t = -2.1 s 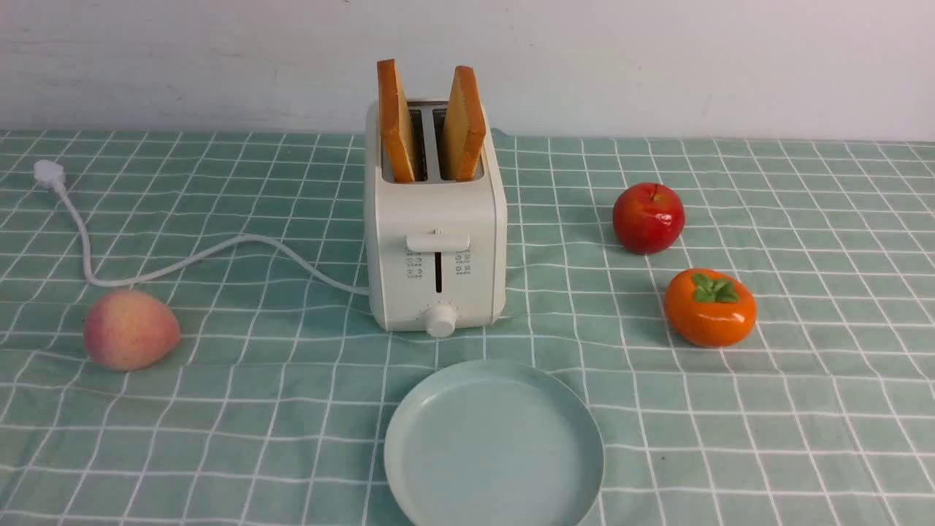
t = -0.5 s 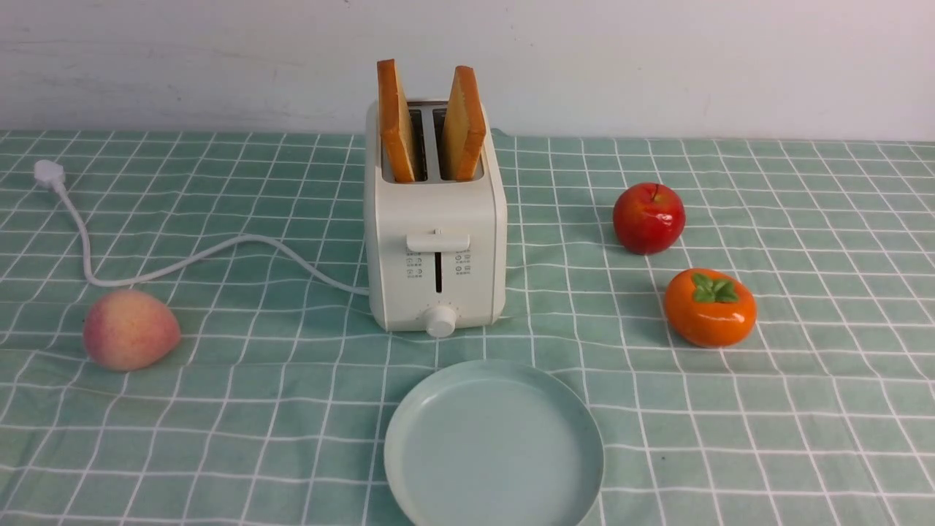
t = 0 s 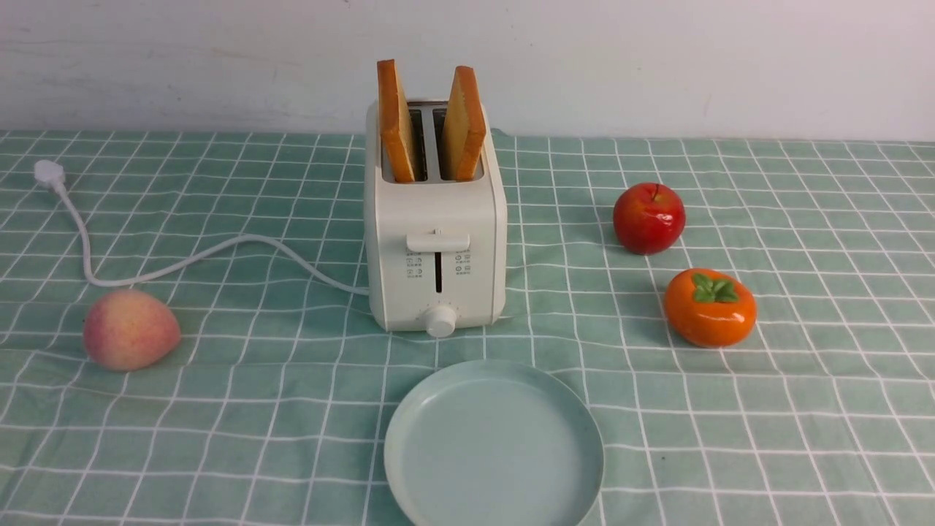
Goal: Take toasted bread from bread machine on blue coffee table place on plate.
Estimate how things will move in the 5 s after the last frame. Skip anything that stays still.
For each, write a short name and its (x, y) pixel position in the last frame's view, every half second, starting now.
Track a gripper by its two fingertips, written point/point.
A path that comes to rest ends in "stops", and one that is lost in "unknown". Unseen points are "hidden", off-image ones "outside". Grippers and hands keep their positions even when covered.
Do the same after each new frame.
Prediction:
robot's left gripper: outside outside outside outside outside outside outside outside (66, 292)/(105, 279) (218, 371)/(251, 362) (238, 369)/(271, 361)
robot's right gripper: outside outside outside outside outside outside outside outside outside (701, 288)/(731, 294) (474, 97)/(503, 104)

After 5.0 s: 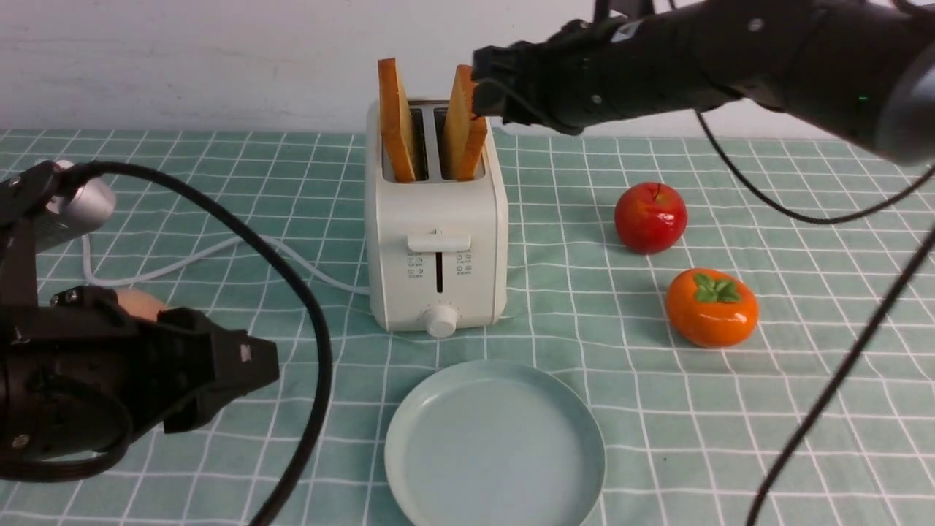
toasted bread slice: (465, 129) (463, 129) (456, 133) (456, 133) (462, 133) (486, 103) (496, 190) (471, 402) (492, 439) (498, 456) (498, 456)
robot's left gripper: (238, 368)/(271, 361) (238, 374)/(271, 367) (233, 374)/(266, 368) (226, 386)/(260, 381) (224, 386)/(259, 381) (224, 385)/(259, 381) (223, 401)/(258, 397) (222, 411)/(257, 407) (228, 366)/(267, 357) (202, 307)/(271, 298) (244, 191)/(315, 180)
robot's right gripper: (478, 98)/(507, 105) (452, 103)/(483, 111) (465, 114)/(468, 114) (466, 112)/(467, 113) (446, 107)/(508, 112) (470, 95)/(481, 96) (602, 69)/(615, 69) (494, 371)/(504, 376) (507, 416)/(545, 420) (529, 374)/(578, 353) (628, 333)/(692, 325)

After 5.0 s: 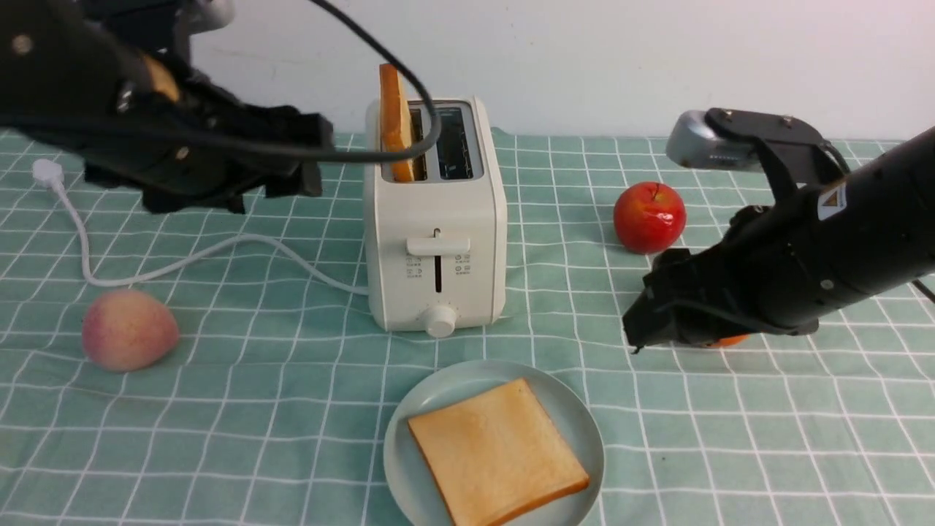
toasted bread slice: (396, 126) (396, 126) (396, 126) (346, 53) (345, 149) (435, 332) (487, 446) stops
robot's left gripper: (244, 191)/(315, 180) (342, 127)/(400, 113) (370, 148)/(409, 139) (332, 27)/(346, 25) (306, 276)/(320, 275) (468, 414)/(479, 408) (383, 462)/(453, 440) outside/(380, 525) outside (167, 460)/(167, 460) (153, 444)/(153, 444)
robot's right gripper: (628, 333)/(692, 325) (633, 334)/(697, 326) (635, 333)/(699, 324) (636, 334)/(700, 323) (641, 338)/(705, 326) (644, 346)/(708, 333) (648, 350)/(699, 342) (790, 319)/(790, 319) (863, 394)/(863, 394) (857, 458)/(859, 458) (856, 461)/(859, 461)

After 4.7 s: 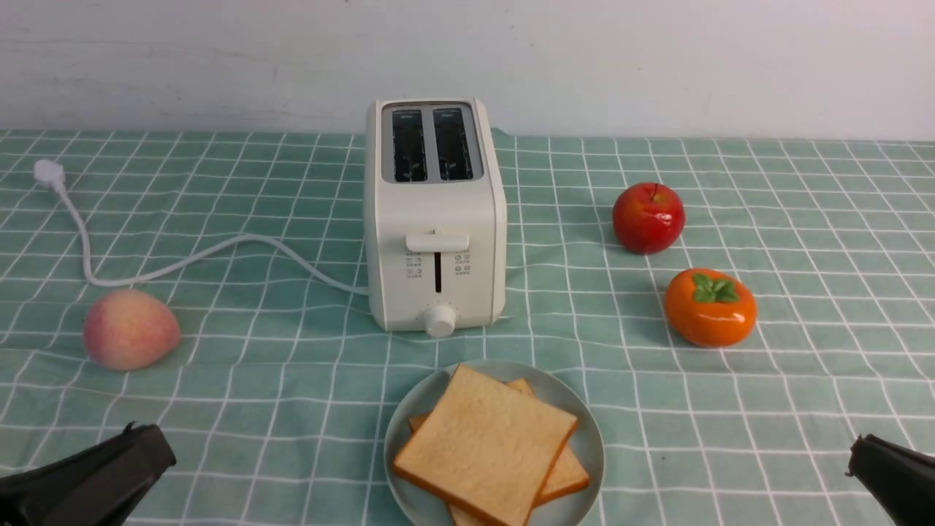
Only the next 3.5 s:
robot's left gripper: (155, 445)/(155, 445) (70, 436)/(70, 436) outside outside outside stops
robot's right gripper: (857, 461)/(859, 460) (856, 461)/(859, 460) (855, 464)/(860, 463) (854, 464)/(861, 462) (853, 464)/(862, 462) (931, 435)/outside outside outside

